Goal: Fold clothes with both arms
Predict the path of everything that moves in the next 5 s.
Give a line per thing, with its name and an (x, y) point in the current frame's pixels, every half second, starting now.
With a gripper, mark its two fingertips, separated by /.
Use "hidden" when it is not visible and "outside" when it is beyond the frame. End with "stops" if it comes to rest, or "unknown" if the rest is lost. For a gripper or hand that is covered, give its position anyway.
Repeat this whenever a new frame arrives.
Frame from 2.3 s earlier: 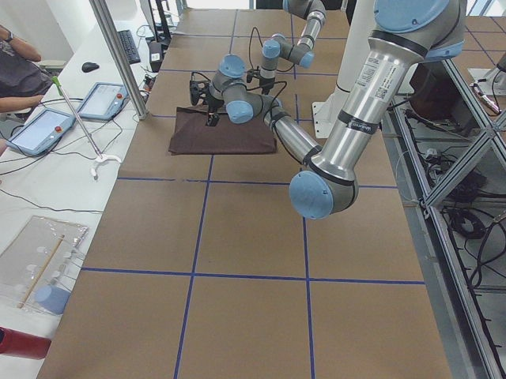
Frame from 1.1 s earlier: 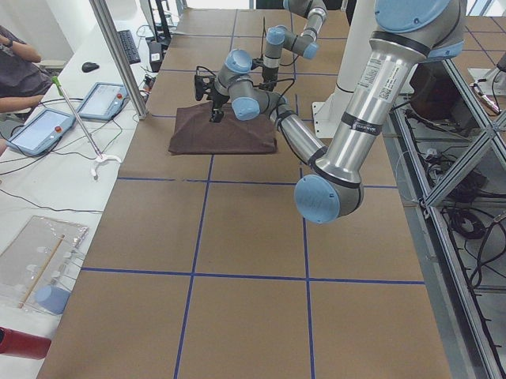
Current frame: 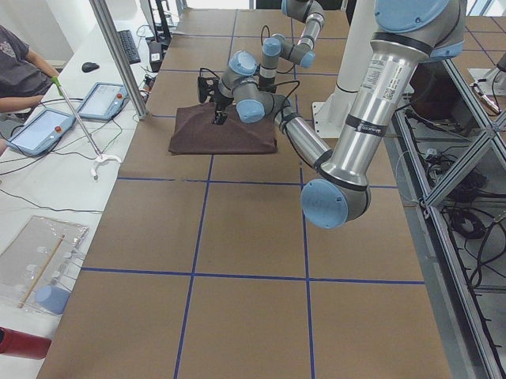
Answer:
dark brown shirt: (224, 130) (224, 130) (224, 130) (225, 129) (226, 128) (231, 126) (238, 123) (240, 121) (242, 120) (244, 119) (246, 118)
robot's left gripper: (213, 123)/(211, 103) (214, 123)/(211, 103) (214, 123)/(211, 103) (214, 122)/(212, 102) (214, 122)/(212, 102) (228, 119)/(223, 99) (266, 118)/(259, 101) (292, 137)/(283, 123) (297, 142)/(289, 130) (295, 141)/(291, 136) (294, 132)/(294, 132)
robot's right gripper: (258, 110)/(267, 106) (258, 112)/(267, 107) (260, 113)/(268, 108) (264, 113)/(267, 111) (265, 111)/(265, 111) (268, 100)/(269, 100) (274, 95)/(275, 95) (278, 95)/(278, 95) stops

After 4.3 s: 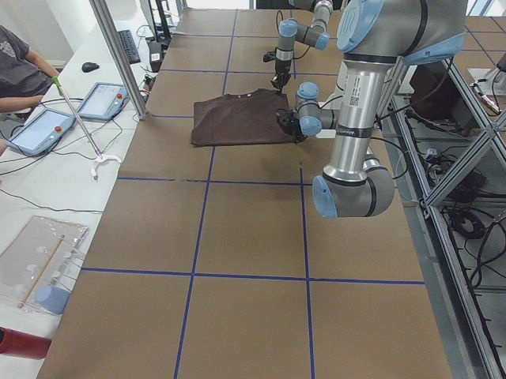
dark brown shirt: (244, 119) (245, 118) (247, 117) (248, 116) (244, 117) (239, 118) (232, 118) stops
robot's left gripper: (296, 143)/(290, 134) (293, 137)/(293, 136) (300, 120)/(300, 119) (282, 111)/(282, 111) (253, 113)/(253, 113) (230, 121)/(230, 120) (196, 140)/(195, 133) (191, 140)/(190, 123) (186, 160)/(192, 143) (166, 193)/(180, 174) (188, 220)/(201, 197)
robot's right gripper: (279, 95)/(279, 95) (279, 95)/(280, 95) (293, 94)/(294, 93) (276, 84)/(277, 84) (251, 86)/(252, 86) (236, 90)/(237, 90) (204, 94)/(208, 93) (196, 82)/(208, 78) (208, 62)/(215, 56) (216, 26)/(218, 20) (232, 11)/(233, 5)

